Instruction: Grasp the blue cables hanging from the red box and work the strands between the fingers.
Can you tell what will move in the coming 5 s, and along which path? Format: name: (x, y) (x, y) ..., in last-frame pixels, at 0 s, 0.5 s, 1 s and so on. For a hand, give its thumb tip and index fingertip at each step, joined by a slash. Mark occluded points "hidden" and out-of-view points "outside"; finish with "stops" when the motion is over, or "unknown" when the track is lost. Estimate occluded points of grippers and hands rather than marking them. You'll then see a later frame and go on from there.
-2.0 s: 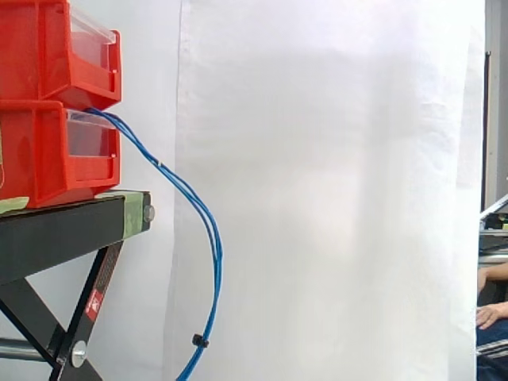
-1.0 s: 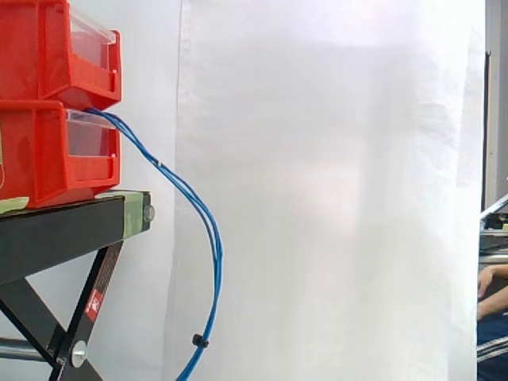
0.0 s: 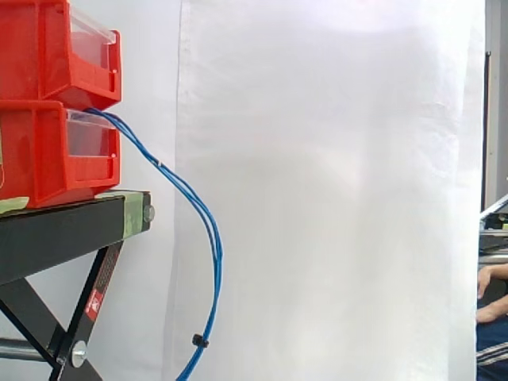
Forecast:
five-fingered robot hand: outside (353, 0)/(256, 0) (389, 0)/(281, 71) (386, 31)/(279, 118) (383, 62)/(276, 164) (378, 76)/(278, 182) (355, 84)/(266, 182) (303, 113)/(221, 207) (245, 135)/(171, 230) (204, 151)/(134, 249) (195, 149)/(121, 252)

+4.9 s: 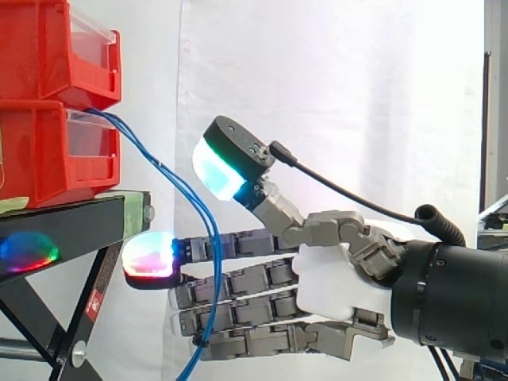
blue cable bundle: (211, 225) (208, 228) (206, 229) (205, 229) (206, 229) (211, 226) (220, 222) (234, 214) (240, 215) (243, 213) (247, 210)
five-fingered robot hand: (197, 154)/(125, 256) (186, 129)/(108, 236) (183, 126)/(107, 234) (182, 125)/(106, 235) (181, 126)/(105, 238) (181, 126)/(104, 240) (182, 126)/(104, 241) (182, 125)/(105, 243) (183, 126)/(107, 242) (181, 126)/(99, 242) (177, 125)/(88, 242)

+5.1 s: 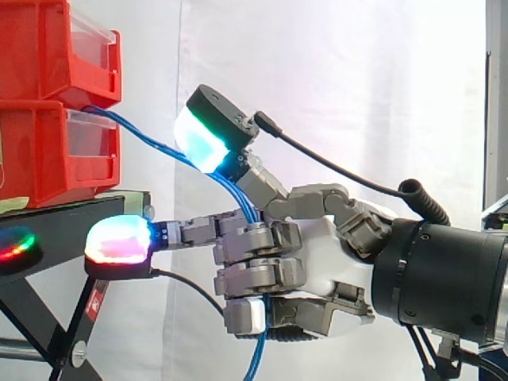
blue cable bundle: (247, 210) (241, 212) (229, 227) (221, 244) stops
five-fingered robot hand: (177, 125)/(88, 240) (158, 133)/(86, 245) (121, 167)/(74, 283) (101, 198)/(57, 326) (98, 204)/(56, 334) stops

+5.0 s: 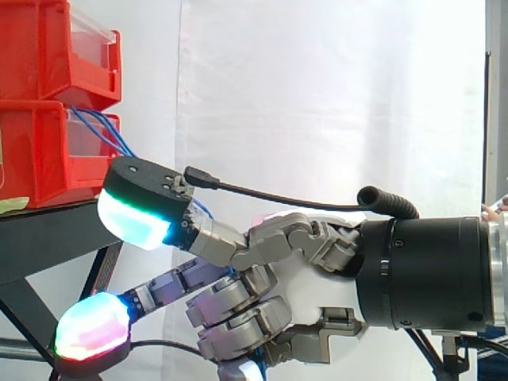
blue cable bundle: (223, 247) (223, 247) (223, 247) (223, 247) (223, 247) (221, 248) (221, 249) (225, 244) (249, 219) (255, 215) (257, 215)
five-fingered robot hand: (101, 205)/(59, 333) (101, 205)/(59, 332) (101, 205)/(59, 332) (101, 205)/(59, 332) (101, 205)/(59, 332) (98, 205)/(57, 334) (97, 207)/(59, 333) (104, 201)/(71, 323) (141, 167)/(115, 285) (150, 160)/(125, 278) (152, 159)/(126, 279)

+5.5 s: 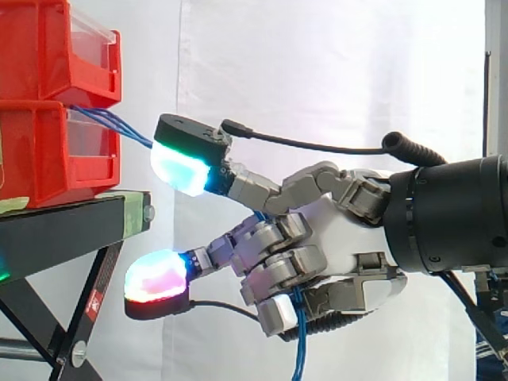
blue cable bundle: (259, 215) (259, 215) (259, 215) (259, 215) (259, 215) (264, 207) (242, 194) (228, 165) (218, 140) (216, 131) (223, 139)
five-fingered robot hand: (153, 159)/(127, 280) (153, 160)/(127, 281) (152, 159)/(127, 281) (152, 159)/(126, 281) (152, 159)/(126, 281) (156, 149)/(132, 272) (181, 52)/(143, 182) (177, 10)/(134, 130) (174, 0)/(131, 87) (166, 2)/(130, 74) (149, 8)/(132, 90)

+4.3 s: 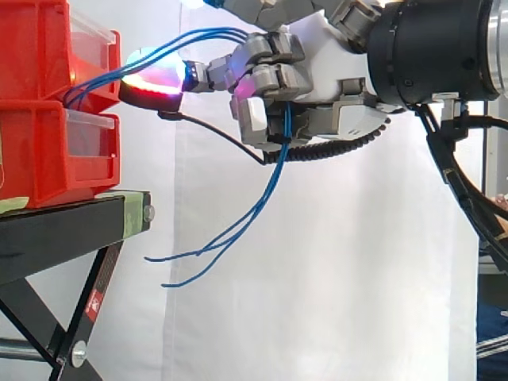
blue cable bundle: (211, 127) (222, 138) (219, 138) (212, 137) (213, 144) (220, 155) (225, 155) (224, 155) (222, 157) (219, 164) (220, 167)
five-fingered robot hand: (173, 0)/(129, 64) (155, 5)/(132, 89) (144, 12)/(131, 81) (138, 17)/(128, 71) (135, 25)/(126, 71) (135, 36)/(127, 73) (136, 39)/(128, 74) (134, 39)/(126, 73) (133, 39)/(126, 74) (132, 39)/(127, 77) (137, 50)/(127, 80)

